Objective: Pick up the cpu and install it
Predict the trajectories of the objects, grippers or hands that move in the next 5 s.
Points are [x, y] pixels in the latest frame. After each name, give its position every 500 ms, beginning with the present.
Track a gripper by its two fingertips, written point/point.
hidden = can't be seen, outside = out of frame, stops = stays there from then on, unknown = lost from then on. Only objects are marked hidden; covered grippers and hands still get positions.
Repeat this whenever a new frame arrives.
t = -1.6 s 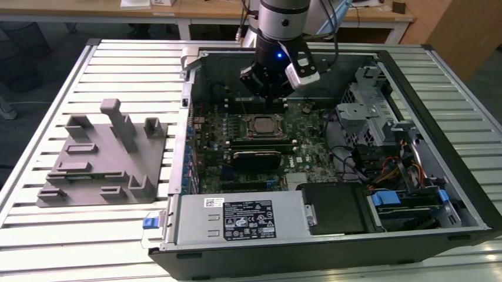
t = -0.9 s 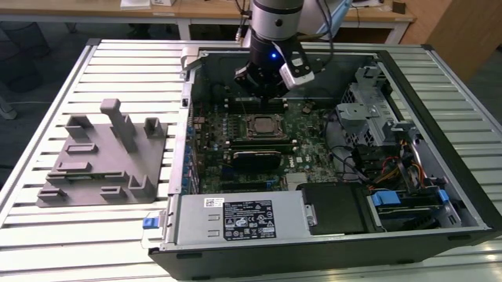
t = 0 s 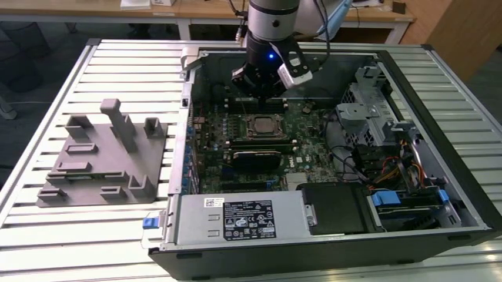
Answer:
gripper: [260, 112]/[260, 112] [258, 112]/[258, 112] [256, 111]/[255, 111] [253, 110]/[253, 110] [252, 110]/[251, 110] [249, 110]/[249, 110] [244, 110]/[244, 110] [240, 110]/[239, 110] [238, 108]/[238, 108] [237, 106]/[237, 106] [236, 104]/[235, 104]

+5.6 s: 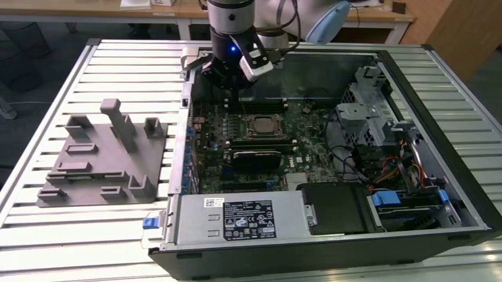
metal CPU socket lever: [244, 108] [245, 108] [249, 108] [257, 108] stops
gripper: [235, 103]/[235, 103] [237, 103]/[237, 103] [243, 103]/[242, 103] [250, 103]/[249, 103] [253, 101]/[253, 101] [254, 101]/[254, 101] [256, 103]/[256, 103] [257, 105]/[257, 105] stops

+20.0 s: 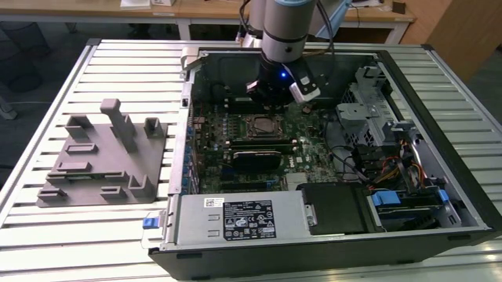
gripper: [270, 117]/[270, 117] [271, 117]/[270, 117] [271, 113]/[271, 113] [272, 114]/[271, 114] [273, 120]/[272, 120] [273, 122]/[273, 122] [273, 120]/[273, 120] [274, 123]/[273, 123] [274, 126]/[274, 126] [272, 128]/[271, 128] [270, 129]/[269, 129]

